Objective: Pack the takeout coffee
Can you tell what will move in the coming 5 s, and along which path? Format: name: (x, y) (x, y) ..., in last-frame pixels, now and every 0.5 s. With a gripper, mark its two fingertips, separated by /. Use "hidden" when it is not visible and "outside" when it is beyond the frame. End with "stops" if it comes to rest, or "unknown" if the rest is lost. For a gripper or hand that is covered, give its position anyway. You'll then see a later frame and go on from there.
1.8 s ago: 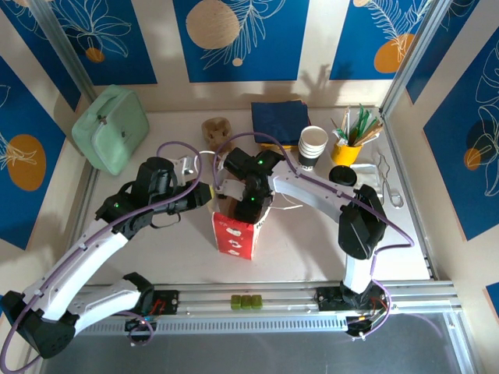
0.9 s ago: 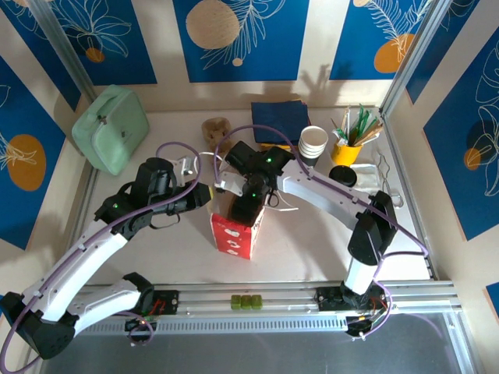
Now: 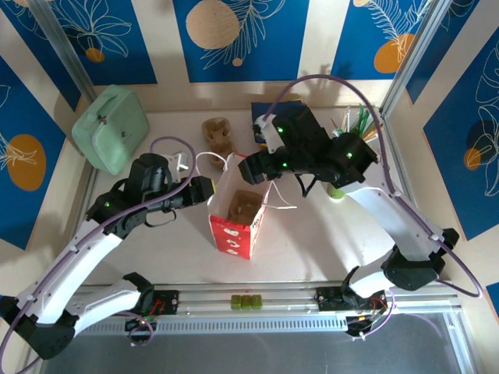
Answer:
red paper bag: (239, 206) (239, 206) (239, 206) (242, 206) (245, 209) (244, 216) (243, 219) (248, 205) (249, 195) (250, 190) (253, 187)
brown cardboard cup carrier: (242, 219) (242, 219) (242, 219) (248, 215) (251, 211) (242, 206) (237, 209) (248, 209) (250, 207) stops
robot's left gripper: (203, 190)/(214, 187) (189, 186)/(204, 184) (187, 189)/(202, 186) (185, 189)/(201, 186) (170, 188)/(187, 184) (157, 188)/(174, 183) stops
robot's right gripper: (244, 168)/(268, 155) (264, 173)/(287, 176) (262, 179)/(279, 183) (267, 183)/(269, 184) (266, 182)/(267, 182) (262, 190)/(263, 190) (262, 190)/(262, 190) (271, 177)/(271, 177) (272, 170)/(272, 170) (271, 163)/(271, 163) (274, 158)/(276, 159)

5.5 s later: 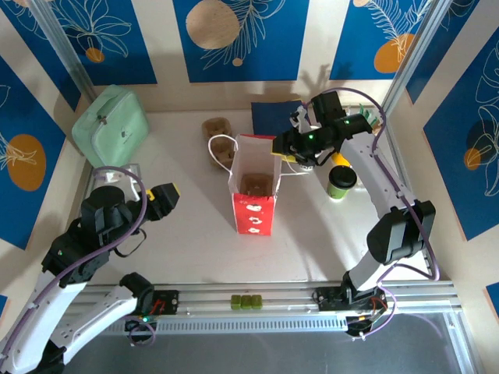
robot's left gripper: (159, 190)/(177, 185) (158, 191)/(176, 186) (157, 192)/(174, 188) (154, 194)/(172, 189) (154, 194)/(172, 189) (151, 191)/(173, 187) (147, 191)/(178, 187) (147, 191)/(178, 188) (146, 192)/(177, 189) stops
robot's right gripper: (272, 152)/(281, 157) (275, 150)/(286, 155) (266, 152)/(278, 157) (259, 148)/(271, 151) (267, 145)/(284, 149) (319, 146)/(344, 155) (342, 170)/(370, 185) (333, 171)/(360, 184) (332, 172)/(359, 182) stops

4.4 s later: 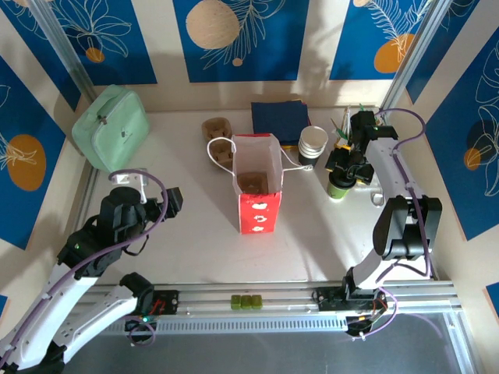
green coffee cup with black lid: (341, 182) (341, 182) (341, 182) (341, 182) (341, 182) (341, 182) (341, 182) (338, 189) (335, 194) (335, 187) (330, 159)
robot's left gripper: (145, 193)/(176, 189) (146, 195)/(177, 191) (146, 196)/(176, 191) (146, 196)/(176, 192) (146, 197)/(176, 192) (146, 197)/(176, 192) (148, 197)/(178, 192) (147, 198)/(177, 194) (146, 199)/(177, 194) (151, 200)/(180, 196) (155, 200)/(183, 197)
robot's right gripper: (334, 171)/(358, 180) (334, 173)/(356, 181) (334, 173)/(356, 180) (335, 172)/(355, 179) (334, 174)/(354, 181) (333, 175)/(354, 182) (333, 176)/(354, 182) (330, 180)/(351, 186) (329, 184)/(351, 189) (328, 185)/(351, 189) (329, 151)/(352, 156)

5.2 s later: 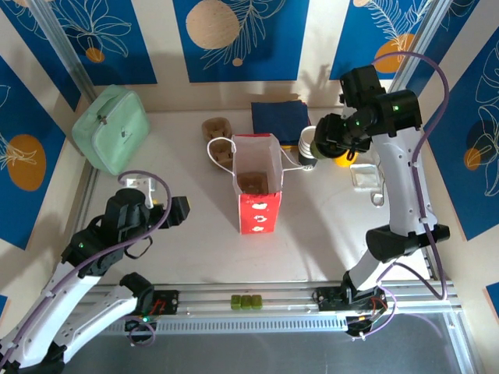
green coffee cup with black lid: (326, 145) (286, 146) (263, 161) (256, 177) (256, 180) (257, 182) (260, 179) (257, 182) (256, 188) (256, 190) (257, 192)
robot's left gripper: (158, 202)/(185, 199) (159, 203)/(186, 201) (176, 203)/(200, 203) (199, 199)/(220, 204) (215, 202)/(235, 208) (230, 205)/(250, 215) (243, 209)/(261, 222) (237, 208)/(256, 222) (221, 208)/(240, 226) stops
robot's right gripper: (324, 139)/(347, 143) (290, 130)/(313, 133) (256, 157)/(279, 157) (250, 172)/(272, 171) (249, 174)/(271, 173) (252, 176)/(273, 174) (253, 174)/(274, 172) (251, 176)/(272, 174) (247, 184)/(267, 180) (250, 187)/(270, 183) (249, 189)/(269, 185)

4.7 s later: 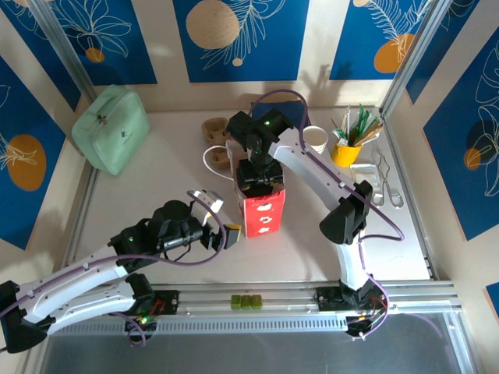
robot's right gripper: (250, 188)/(270, 184) (249, 190)/(269, 186) (254, 197)/(274, 193) (256, 195)/(275, 191) (255, 195)/(274, 192) (255, 195)/(274, 191) (255, 195)/(274, 192) (255, 195)/(274, 192) (253, 197)/(272, 194) stops

